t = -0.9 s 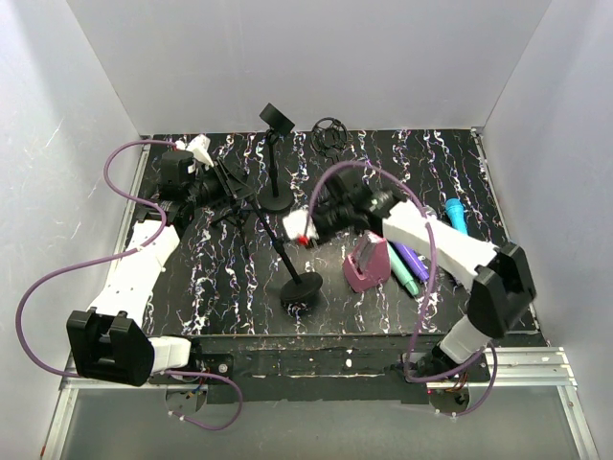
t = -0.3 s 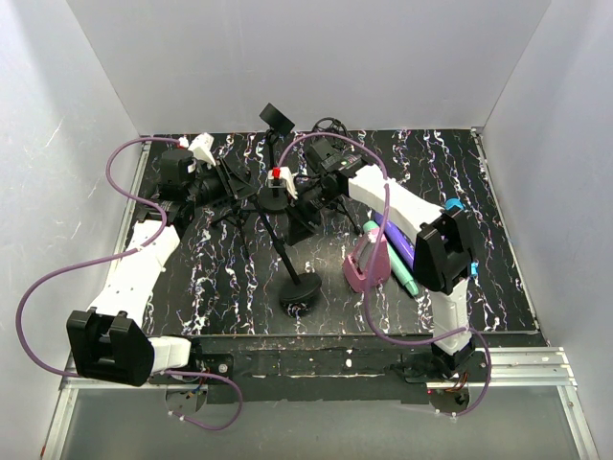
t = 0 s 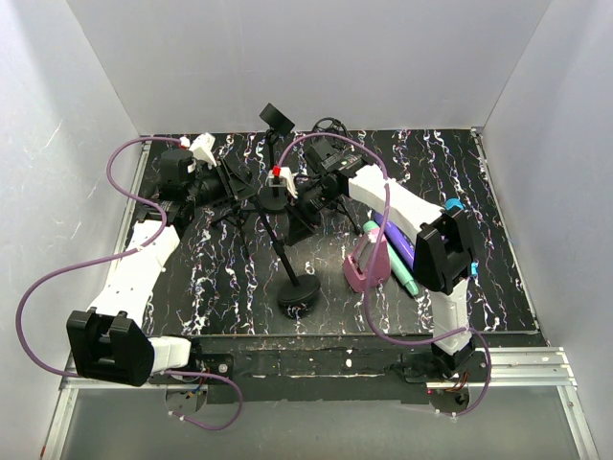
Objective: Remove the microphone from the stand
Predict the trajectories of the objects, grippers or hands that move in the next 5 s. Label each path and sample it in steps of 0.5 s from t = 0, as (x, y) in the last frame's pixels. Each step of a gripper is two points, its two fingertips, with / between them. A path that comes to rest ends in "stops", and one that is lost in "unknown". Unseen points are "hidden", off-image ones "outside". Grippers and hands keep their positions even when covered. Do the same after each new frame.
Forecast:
black round-base microphone stand: (279, 248) (278, 248) (279, 250) (277, 249) (254, 252) (210, 262) (183, 249) (179, 224) (177, 223) (180, 222) (185, 224)
robot's left gripper: (251, 192)/(255, 190) (251, 192)/(256, 190) (250, 190)/(254, 188) (255, 190)/(259, 189) (245, 193)/(249, 195) (201, 211)/(207, 213) (160, 197)/(168, 196) (150, 169)/(157, 168) (144, 175)/(151, 173) (157, 184)/(164, 183) (166, 196)/(173, 195)
robot's right gripper: (287, 244)/(288, 237) (286, 246)/(288, 241) (286, 244)/(286, 242) (293, 255)/(287, 236) (318, 243)/(317, 219) (324, 240)/(325, 216) stops

